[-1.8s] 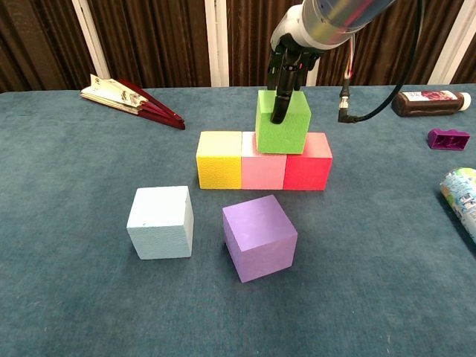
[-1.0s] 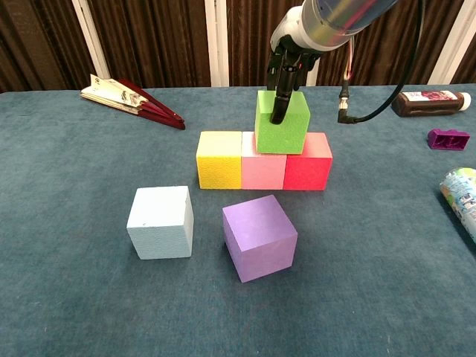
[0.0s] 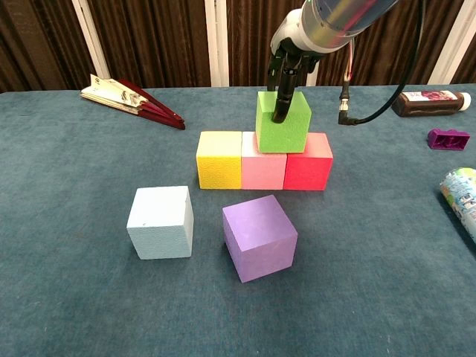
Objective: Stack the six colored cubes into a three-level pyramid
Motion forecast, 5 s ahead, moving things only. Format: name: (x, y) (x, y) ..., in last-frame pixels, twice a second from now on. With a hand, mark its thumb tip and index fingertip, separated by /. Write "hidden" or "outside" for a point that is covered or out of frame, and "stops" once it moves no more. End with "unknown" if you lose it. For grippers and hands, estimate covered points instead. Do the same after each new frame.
right robot hand: (277, 121)/(272, 97) (276, 122)/(269, 97) (276, 122)/(269, 97) (277, 122)/(270, 96) (277, 124)/(271, 98) (274, 125)/(269, 98) (275, 126)/(271, 98) (274, 129)/(269, 94) (275, 126)/(267, 80) (320, 101)/(314, 50) (449, 55)/(472, 0)

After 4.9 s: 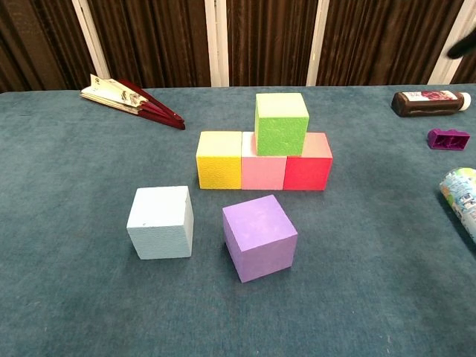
light blue cube: (161, 222) (161, 222) (161, 222) (161, 222) (161, 222) (161, 222) (161, 222) (162, 221) (161, 222) (153, 193) (141, 123)
left robot hand: outside outside outside (74, 216)/(114, 144) (116, 230)/(150, 161) (137, 239)/(167, 172) (153, 240)/(181, 178) (154, 236)/(179, 185) (152, 234)/(174, 189) (143, 202)/(165, 159) (127, 128)/(153, 90)

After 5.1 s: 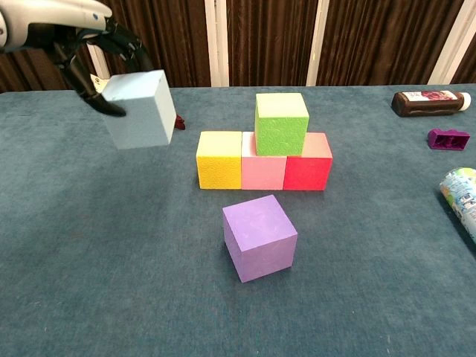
light blue cube: (139, 109) (167, 88) (182, 101) (196, 109) (218, 110) (228, 112) (228, 115) (229, 119) (232, 123) stops
left robot hand: (124, 113)/(150, 76) (156, 91)/(180, 60) (173, 104)/(192, 73) (189, 112)/(205, 80) (213, 113)/(225, 80) (222, 115)/(237, 83) (222, 119)/(236, 87) (224, 122)/(239, 89) (228, 126)/(242, 94) stops

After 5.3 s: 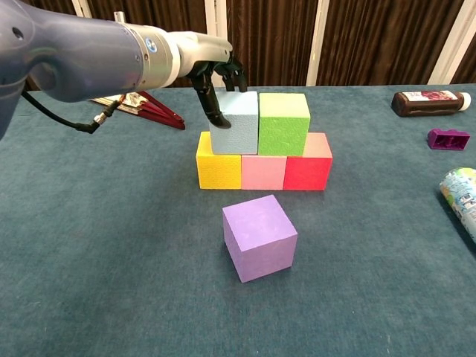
left robot hand: (230, 126)/(244, 94) (230, 126)/(244, 94) (229, 125)/(244, 93) (231, 126)/(245, 93) (232, 127)/(248, 94) (231, 129)/(247, 94) (230, 129)/(248, 90) (232, 113)/(254, 71) outside outside outside

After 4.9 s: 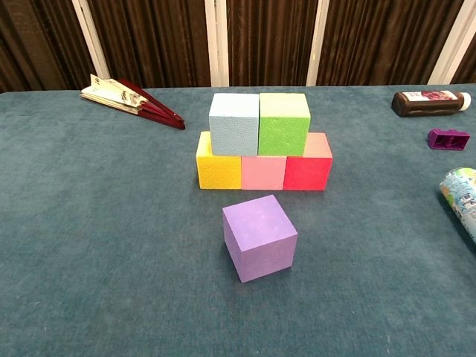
purple cube: (259, 237) (259, 237) (259, 237) (259, 237) (259, 237) (259, 237) (258, 237) (258, 237) (257, 235) (308, 213) (404, 158)
right robot hand: outside (440, 254)/(361, 149) (383, 260)/(310, 165) (324, 253)/(254, 163) (304, 247)/(247, 176) (294, 249)/(246, 190) (283, 250)/(242, 199) (271, 251)/(237, 207) (266, 248)/(239, 207) (320, 224)/(291, 182) (421, 165)/(392, 123)

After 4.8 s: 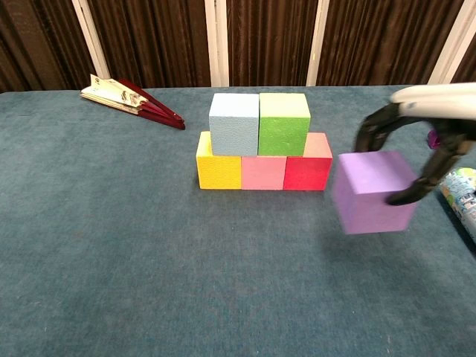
purple cube: (375, 192) (448, 107) (390, 36) (257, 18) (240, 48) (253, 65) (254, 68) (250, 65) (249, 68) (250, 72) (251, 74)
right robot hand: (388, 201)/(359, 158) (469, 112)/(440, 71) (395, 31)/(378, 0) (261, 6)/(245, 0) (242, 42)/(229, 13) (255, 61)/(244, 33) (256, 64)/(245, 37) (253, 61)/(242, 34) (252, 65)/(240, 37) (252, 68)/(241, 42) (253, 71)/(241, 44)

